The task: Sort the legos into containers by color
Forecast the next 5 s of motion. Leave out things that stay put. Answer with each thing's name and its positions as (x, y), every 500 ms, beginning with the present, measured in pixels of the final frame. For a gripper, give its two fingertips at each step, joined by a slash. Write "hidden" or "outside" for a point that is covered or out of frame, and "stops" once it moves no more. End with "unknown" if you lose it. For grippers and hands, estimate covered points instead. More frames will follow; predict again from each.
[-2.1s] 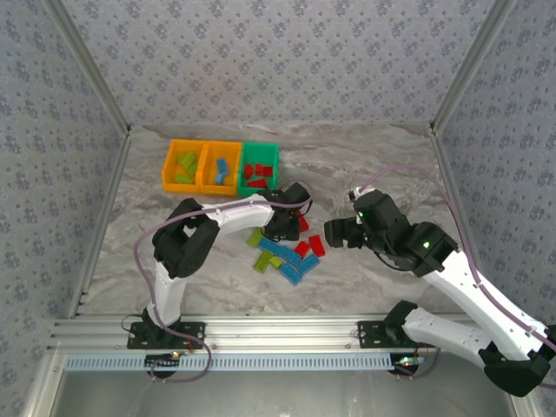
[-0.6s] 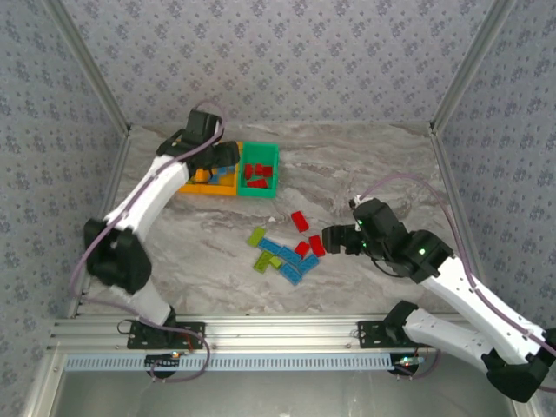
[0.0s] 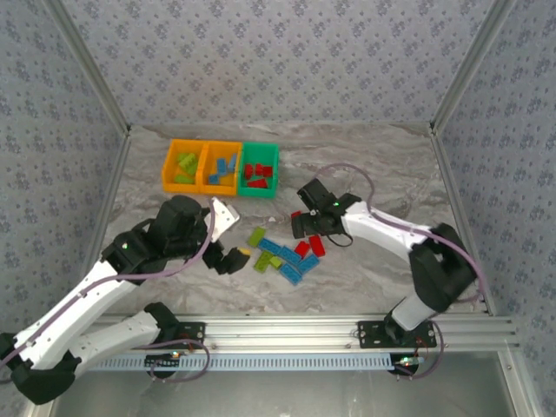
red lego brick: (300, 221) hidden hidden hidden hidden (259, 170) stops
green lego brick: (256, 236) (256, 236) (256, 236) (256, 236) (256, 236) (256, 236) (253, 237) (245, 236) (238, 234) hidden hidden
robot's left gripper: (227, 224)/(248, 252) (229, 233)/(247, 262) (216, 223)/(238, 251) (195, 216)/(225, 237) (205, 219)/(236, 230) (240, 221)/(269, 225) (249, 231)/(263, 232) (244, 236)/(253, 237) (217, 204)/(224, 203) (177, 153)/(187, 151) (181, 159)/(198, 155)
robot's right gripper: (300, 229)/(328, 225) (298, 225)/(306, 223) (279, 187)/(288, 185) (252, 172)/(267, 169) (261, 175)/(284, 166) (295, 231)/(326, 219) (294, 234)/(326, 225) (291, 236)/(323, 227) (283, 237)/(315, 227) (284, 237)/(316, 228) (289, 235)/(322, 228)

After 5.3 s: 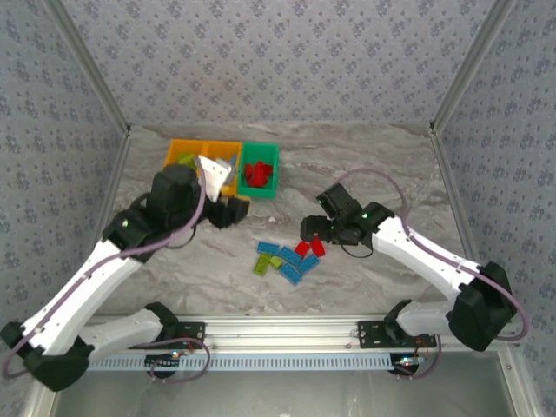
red lego brick: (317, 246) hidden hidden (279, 198) hidden (262, 176) stops
robot's left gripper: (227, 187)/(246, 198) (228, 229)/(244, 263) (236, 243)/(245, 279) (227, 227)/(244, 259) (202, 208)/(230, 232) (198, 205)/(229, 225) (234, 234)/(264, 236) (248, 263)/(268, 268) (255, 267)/(261, 269) (224, 215)/(232, 214) (180, 165)/(188, 161)
robot's right gripper: (307, 233)/(337, 235) (313, 249)/(331, 251) (315, 247)/(324, 247) (270, 199)/(278, 198) (245, 167)/(256, 166) (260, 172)/(277, 168) (307, 233)/(339, 224) (305, 237)/(337, 229) (304, 239)/(337, 231) (295, 238)/(325, 229) (306, 232)/(338, 227)

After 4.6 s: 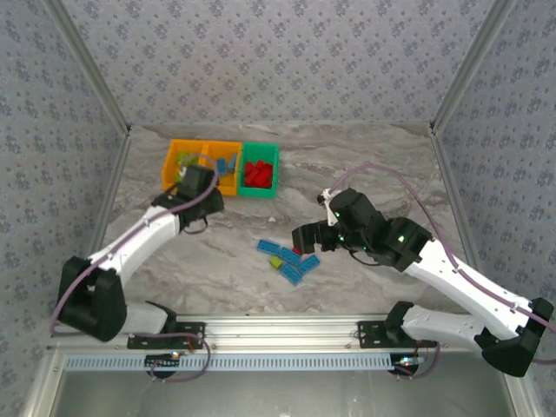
short red lego brick: (300, 247) (300, 247) (300, 247) (300, 247) (300, 245) (300, 242) hidden hidden (255, 155) stops
robot's left gripper: (209, 202)/(216, 200) (176, 161)/(188, 155) (210, 160)/(228, 158) (229, 225)/(246, 252) (235, 236)/(249, 268) (234, 238)/(247, 270) (211, 216)/(236, 241) (204, 211)/(234, 227) (231, 246)/(253, 235) (261, 251)/(283, 237) (261, 253)/(276, 244)
robot's right gripper: (296, 236)/(327, 228) (309, 231)/(341, 227) (314, 231)/(348, 232) (298, 245)/(326, 249) (294, 247)/(308, 250) (279, 217)/(287, 217) (253, 165)/(263, 164) (255, 161)/(274, 156) (302, 207)/(330, 201) (313, 218)/(343, 215) (315, 217)/(345, 215)

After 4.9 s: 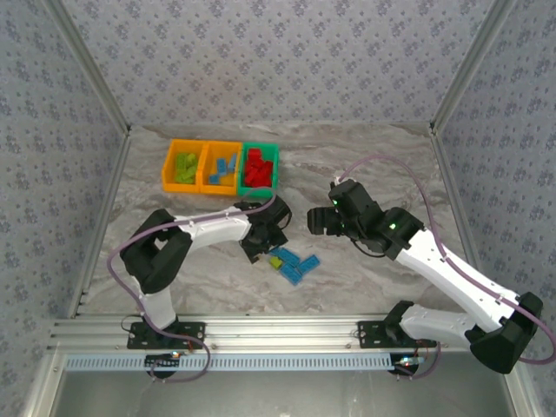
blue lego brick: (268, 247) (258, 234) (245, 213) (229, 181) (221, 169) stops
robot's left gripper: (259, 256)/(278, 244) (261, 249)/(269, 245) (221, 192)/(229, 188) (208, 162)/(225, 158) (237, 178)/(257, 183) (237, 228)/(247, 263) (242, 241)/(245, 278) (235, 232)/(242, 268) (194, 195)/(223, 218) (180, 193)/(213, 209) (177, 187)/(212, 197)
robot's right gripper: (314, 217)/(344, 215) (305, 239)/(332, 233) (314, 242)/(341, 235) (325, 244)/(353, 240) (320, 251)/(345, 265) (305, 255)/(326, 275) (308, 262)/(318, 272) (300, 228)/(305, 231) (229, 167)/(235, 166) (218, 154)/(234, 152) (246, 159)/(268, 153)

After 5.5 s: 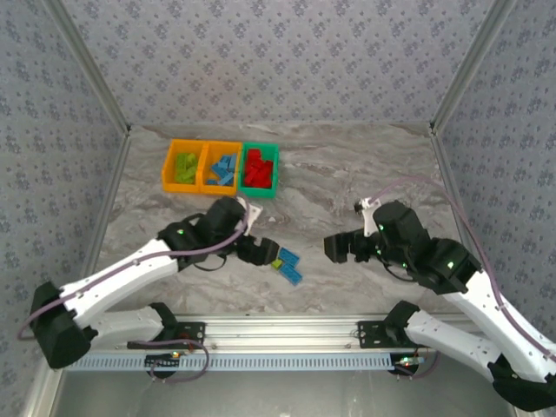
small green lego brick: (276, 262) hidden hidden hidden hidden hidden hidden hidden (181, 160) stops
robot's left gripper: (250, 238)/(275, 248) (260, 260)/(280, 271) (266, 258)/(281, 266) (269, 259)/(278, 263) (258, 225)/(265, 227) (217, 169)/(225, 168) (172, 162)/(183, 158) (189, 154)/(204, 152) (216, 233)/(228, 264) (223, 254)/(230, 291) (204, 218)/(229, 245)
robot's right gripper: (326, 241)/(356, 233) (327, 255)/(358, 252) (328, 253)/(360, 250) (328, 252)/(360, 251) (317, 250)/(345, 248) (321, 237)/(348, 238) (323, 235)/(351, 236) (297, 259)/(328, 254) (282, 279)/(302, 272) (288, 279)/(296, 276) (250, 186)/(259, 184)

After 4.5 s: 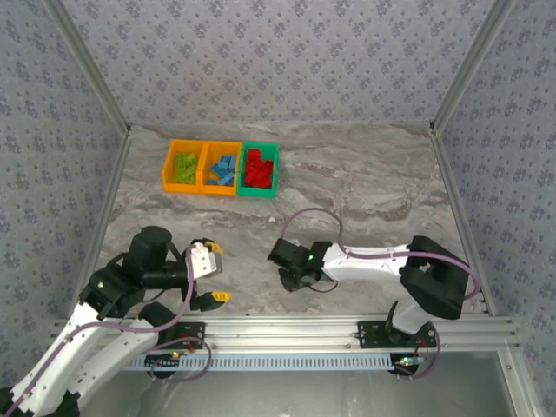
blue lego brick: hidden hidden (289, 256) (289, 256) (289, 256) (289, 256) (286, 258) (279, 257) (256, 226) (234, 194) (219, 173)
robot's left gripper: (223, 256)/(230, 292) (207, 221)/(230, 250) (176, 213)/(209, 222) (176, 218)/(204, 217) (231, 238)/(257, 233) (266, 258)/(293, 246) (279, 260)/(296, 251) (276, 260)/(282, 257) (222, 192)/(228, 187) (205, 172)/(215, 166) (199, 172)/(213, 165)
robot's right gripper: (289, 281)/(296, 278) (254, 193)/(262, 190) (214, 159)/(221, 157) (217, 165)/(234, 158) (301, 206)/(330, 194) (331, 227)/(364, 220) (331, 231)/(364, 224) (321, 241)/(352, 233) (301, 239)/(329, 233) (309, 241)/(337, 236) (321, 235)/(352, 232)

